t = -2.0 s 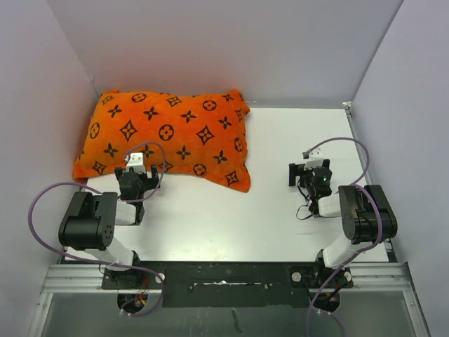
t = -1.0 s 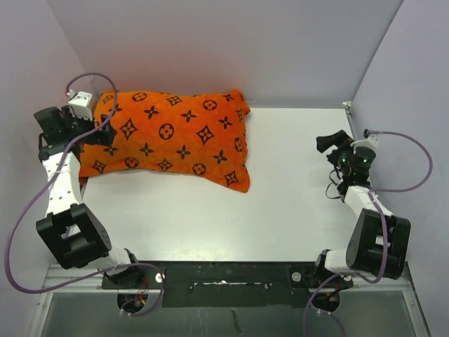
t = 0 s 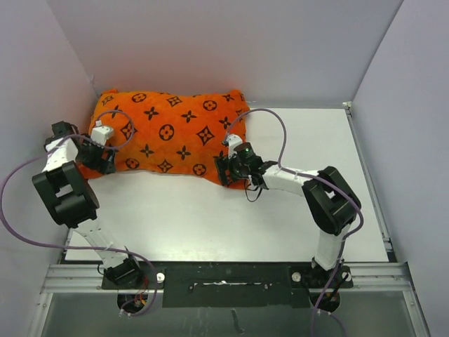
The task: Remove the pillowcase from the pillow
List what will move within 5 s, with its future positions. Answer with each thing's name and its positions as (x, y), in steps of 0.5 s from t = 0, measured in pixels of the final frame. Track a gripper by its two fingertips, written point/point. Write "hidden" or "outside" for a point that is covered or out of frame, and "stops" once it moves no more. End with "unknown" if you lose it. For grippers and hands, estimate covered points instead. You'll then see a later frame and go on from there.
orange patterned pillowcase: (168, 136) (174, 133) (214, 140) (215, 142) (215, 142) (216, 148) (211, 167) (213, 183) (227, 188) (230, 172) (228, 167)
white pillow: hidden hidden hidden hidden hidden hidden hidden hidden (232, 191) (234, 172) (232, 168)
robot's left gripper: (101, 163)/(115, 171) (135, 174)/(135, 174) (134, 168)/(147, 180) (131, 169)/(145, 181) (140, 170)/(151, 181) (145, 176)/(146, 177) (118, 184)/(118, 184) (111, 161)/(112, 161) (150, 154)/(150, 155) (140, 110)/(159, 118) (140, 132)/(157, 134)
robot's right gripper: (219, 177)/(236, 168) (254, 166)/(255, 166) (304, 170)/(306, 171) (305, 178)/(307, 179) (304, 177)/(305, 178) (304, 178)/(306, 179) (307, 193)/(309, 193) (340, 180)/(342, 180) (318, 142)/(320, 143) (310, 124)/(316, 127) (280, 104)/(305, 106)

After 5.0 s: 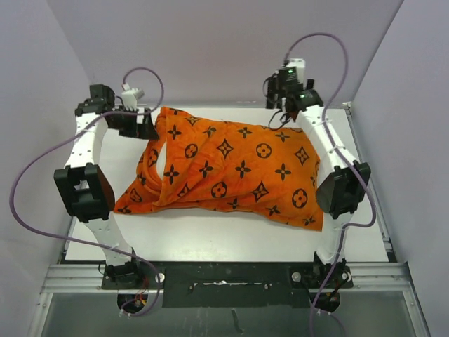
orange patterned pillowcase: (228, 167) (228, 168) (227, 168) (228, 171) (228, 179) (214, 175) (203, 169) (212, 158) (234, 139) (269, 91) (261, 91)
white pillow: (232, 168) (232, 168) (232, 168) (232, 171) (231, 179) (216, 175) (205, 169) (213, 161) (233, 145) (263, 104) (255, 107)
robot's left gripper: (142, 135)/(159, 137) (149, 149)/(156, 149) (130, 148)/(140, 146) (159, 150)/(172, 155) (157, 155)/(158, 156) (163, 126)/(164, 126) (180, 61)/(181, 61) (192, 38)/(193, 39) (241, 54)/(241, 55) (237, 42)/(237, 44) (213, 45)/(214, 46)
robot's right gripper: (275, 103)/(300, 104) (198, 126)/(220, 113) (216, 142)/(234, 134) (219, 146)/(236, 139) (223, 152)/(240, 147) (231, 153)/(251, 147) (206, 148)/(224, 139) (198, 186)/(209, 170) (201, 181)/(211, 172) (211, 141)/(222, 133) (209, 170)/(228, 153)

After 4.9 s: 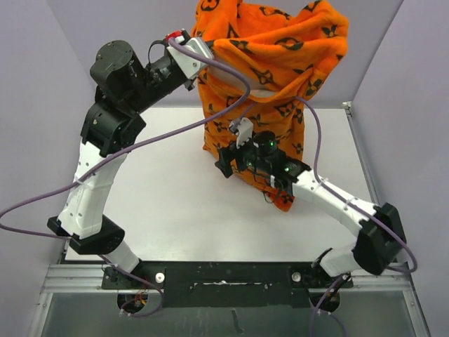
orange patterned pillowcase: (263, 90) (248, 98) (242, 105) (230, 97) (196, 100) (224, 100) (236, 100) (229, 92) (225, 87) (227, 80) (227, 77)
white pillow: (257, 105) (240, 115) (236, 122) (233, 111) (206, 114) (224, 116) (233, 116) (228, 108) (225, 104) (226, 99) (227, 95)
robot's left gripper: (216, 43)/(217, 45) (201, 55)/(202, 56) (205, 78)/(206, 79) (204, 102)/(205, 103) (201, 95)/(201, 97) (224, 86)/(225, 87) (243, 88)/(244, 89) (243, 93)/(244, 94) (235, 90)/(236, 91) (234, 89)/(234, 90) (232, 90)/(232, 91)
robot's right gripper: (215, 164)/(233, 149) (192, 185)/(219, 162) (264, 138)/(302, 137) (252, 87)/(281, 84) (238, 90)/(264, 84) (261, 118)/(292, 108) (222, 145)/(253, 129) (210, 139)/(236, 116) (208, 140)/(228, 112) (193, 126)/(215, 99) (206, 93)/(213, 85)

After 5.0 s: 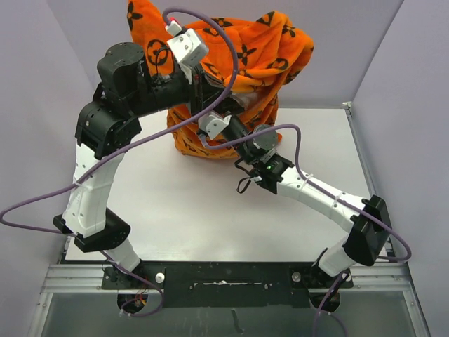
orange patterned pillowcase: (227, 77) (223, 84) (219, 93) (219, 101) (222, 109) (227, 119) (221, 125) (223, 124) (225, 123) (227, 121) (228, 121)
white pillow: (227, 95) (227, 100) (225, 107) (222, 114) (222, 123) (225, 132) (214, 133) (217, 131) (220, 130) (223, 128) (225, 129)
robot's left gripper: (231, 89)/(232, 90) (212, 66)/(212, 67) (191, 57)/(192, 58) (177, 68)/(178, 68) (179, 101)/(180, 101) (201, 112)/(201, 112) (207, 113)/(207, 113) (211, 113)/(211, 113) (217, 112)/(217, 113) (217, 108)/(217, 108) (182, 94)/(188, 99)
robot's right gripper: (206, 92)/(211, 87) (210, 104)/(212, 102) (228, 119)/(230, 117) (238, 129)/(240, 127) (238, 138)/(240, 136) (224, 147)/(244, 121) (201, 169)/(207, 133) (191, 181)/(196, 149) (192, 157)/(203, 127) (196, 131)/(206, 114) (212, 130)/(214, 129)

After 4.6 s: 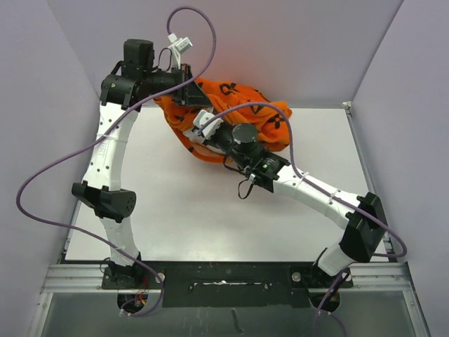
orange patterned pillowcase: (227, 119) (229, 122) (230, 124) (233, 123) (239, 123) (243, 125) (242, 126) (228, 122) (233, 113) (233, 99) (224, 101)
white pillow: (224, 127) (226, 129) (227, 131) (229, 130) (232, 129) (234, 129) (232, 132) (223, 132) (222, 117) (219, 100) (209, 103)
robot's left gripper: (212, 103)/(212, 103) (185, 113)/(191, 125) (193, 114)/(202, 134) (195, 117)/(199, 124) (193, 103)/(193, 104) (191, 88)/(192, 89) (187, 73)/(187, 74) (180, 84)/(181, 84) (150, 89)/(168, 97) (133, 73)/(140, 102) (154, 68)/(161, 99)
robot's right gripper: (205, 121)/(206, 119) (212, 127)/(213, 125) (205, 127)/(206, 125) (206, 126)/(208, 124) (212, 123)/(214, 122) (215, 129)/(217, 127) (232, 141)/(234, 139) (228, 149)/(229, 147) (222, 120)/(223, 118) (213, 92)/(215, 90) (198, 97)/(200, 95)

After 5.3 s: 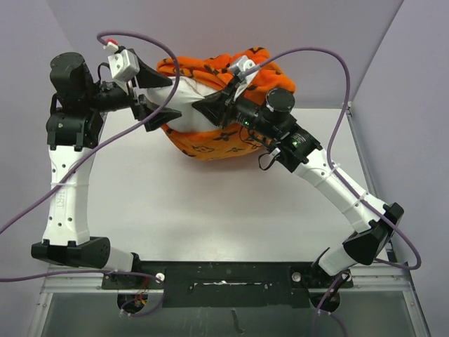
orange patterned pillowcase: (222, 103) (220, 107) (224, 113) (224, 109) (223, 108) (224, 107) (228, 105) (226, 107) (223, 112) (212, 119) (199, 113)
white pillow: (207, 107) (206, 112) (211, 119) (213, 115) (211, 112) (211, 111) (213, 113) (212, 114) (212, 113) (209, 114) (199, 88)
robot's left gripper: (172, 81)/(182, 111) (162, 76)/(174, 111) (185, 105)/(189, 129) (197, 114)/(197, 117) (184, 107)/(185, 110) (184, 106)/(185, 109) (181, 113)/(182, 116) (176, 120)/(177, 123) (171, 119)/(171, 122) (166, 108)/(167, 112) (158, 56)/(160, 58)
robot's right gripper: (194, 102)/(195, 100) (191, 113)/(192, 111) (191, 118)/(192, 116) (216, 109)/(222, 103) (264, 91)/(285, 84) (278, 99)/(280, 99) (299, 88)/(301, 88) (303, 89)/(305, 90) (304, 100)/(305, 101) (283, 123)/(285, 123) (277, 108)/(289, 110)

